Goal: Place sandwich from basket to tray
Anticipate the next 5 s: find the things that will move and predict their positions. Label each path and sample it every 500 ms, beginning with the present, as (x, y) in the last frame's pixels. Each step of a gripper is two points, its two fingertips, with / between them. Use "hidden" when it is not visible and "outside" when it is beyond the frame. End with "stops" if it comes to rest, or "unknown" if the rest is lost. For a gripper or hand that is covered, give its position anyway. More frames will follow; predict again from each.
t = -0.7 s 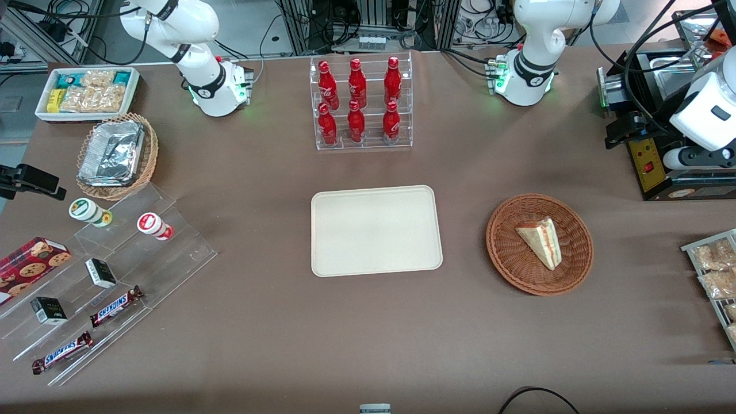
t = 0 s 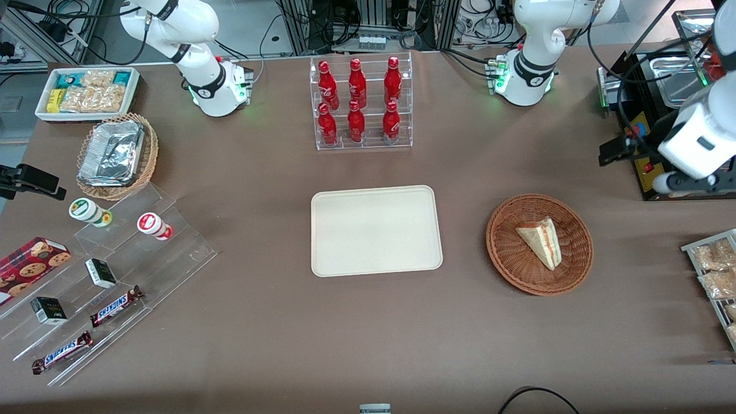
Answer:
triangular sandwich: (542, 241) (542, 241) (542, 241) (542, 241) (542, 241) (542, 241) (542, 241) (542, 241) (542, 239) (526, 238) (475, 239)
gripper: (601, 162)/(648, 160) (578, 195)/(619, 194) (556, 219)/(592, 217) (545, 231)/(577, 222) (547, 240)/(568, 220) (542, 238)/(561, 217) (537, 238)/(556, 217) (533, 239)/(551, 219) (539, 233)/(546, 225) (525, 229)/(530, 225) (473, 226)/(479, 223)

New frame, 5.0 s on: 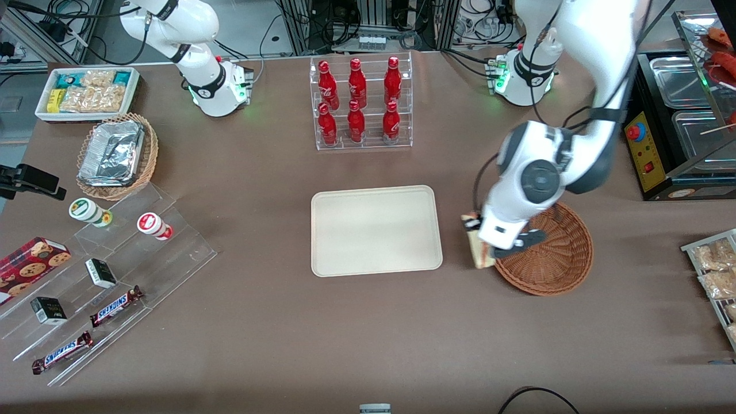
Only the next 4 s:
triangular sandwich: (478, 239) (432, 238) (385, 237) (376, 235) stops
gripper: (478, 226)/(484, 224) (415, 225)/(421, 223) (375, 224)/(381, 223) (369, 224)/(375, 222) (373, 219)/(379, 217) (374, 219)/(380, 217) (356, 222)/(382, 212) (361, 211)/(395, 198) (426, 220)/(463, 206)

